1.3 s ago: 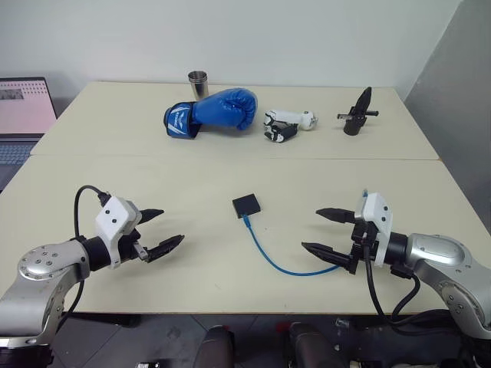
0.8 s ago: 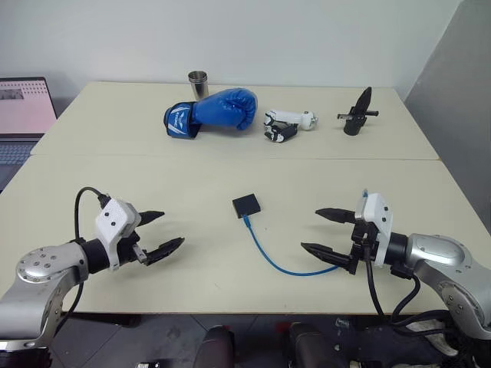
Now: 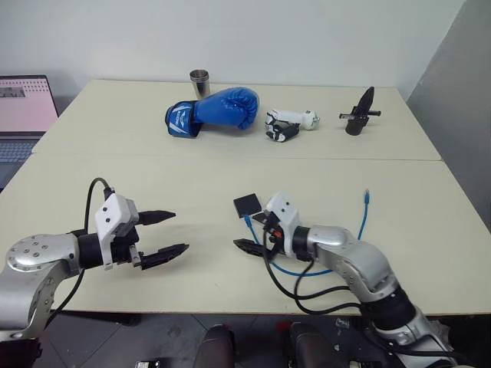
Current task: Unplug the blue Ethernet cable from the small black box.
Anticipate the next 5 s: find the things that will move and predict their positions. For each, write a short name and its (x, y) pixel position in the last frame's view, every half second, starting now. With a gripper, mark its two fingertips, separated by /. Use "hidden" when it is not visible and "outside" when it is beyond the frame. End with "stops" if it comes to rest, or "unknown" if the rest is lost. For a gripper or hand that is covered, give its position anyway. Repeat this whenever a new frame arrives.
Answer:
small black box: (246, 205) (244, 205) (241, 202) (225, 196) (219, 191) (219, 188) (228, 194) (233, 200) stops
blue Ethernet cable: (311, 245) (312, 245) (315, 241) (321, 225) (320, 219) (320, 217) (325, 223) (327, 228) stops
left gripper: (176, 215)/(189, 245) (181, 212)/(194, 242) (184, 208)/(197, 234) (206, 189)/(213, 199) (219, 190)/(225, 199) (226, 190)/(231, 197) (233, 196)/(235, 205) (237, 202)/(237, 211) stops
right gripper: (251, 217)/(233, 241) (249, 217)/(238, 231) (251, 213)/(247, 218) (244, 199)/(243, 203) (240, 193)/(238, 198) (240, 190)/(238, 195) (245, 188)/(244, 205) (249, 194)/(245, 215) (251, 202)/(244, 216) (250, 203)/(243, 215) (247, 205)/(241, 217)

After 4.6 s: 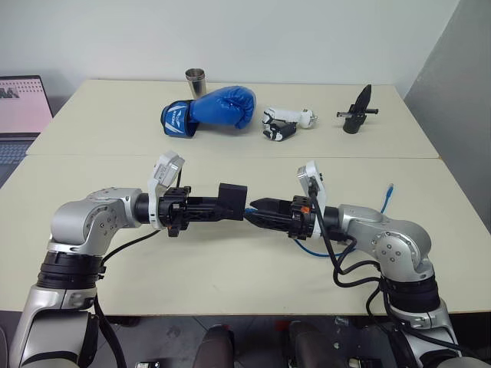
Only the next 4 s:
small black box: (232, 202) (232, 202) (232, 202) (229, 198) (226, 195) (219, 178) (187, 175) (180, 177) (180, 177)
blue Ethernet cable: (325, 228) (325, 228) (325, 229) (348, 223) (371, 216) (384, 213) stops
left gripper: (236, 203)/(236, 212) (236, 203)/(236, 212) (236, 203)/(235, 212) (232, 199)/(233, 209) (228, 196)/(230, 205) (219, 179)/(226, 186) (183, 172)/(194, 177) (162, 180)/(190, 185) (146, 192)/(171, 207)
right gripper: (249, 203)/(243, 215) (247, 205)/(240, 218) (247, 209)/(243, 213) (281, 192)/(277, 196) (315, 175)/(311, 178) (326, 159)/(308, 169) (271, 184)/(259, 210) (263, 191)/(252, 219) (305, 184)/(294, 211)

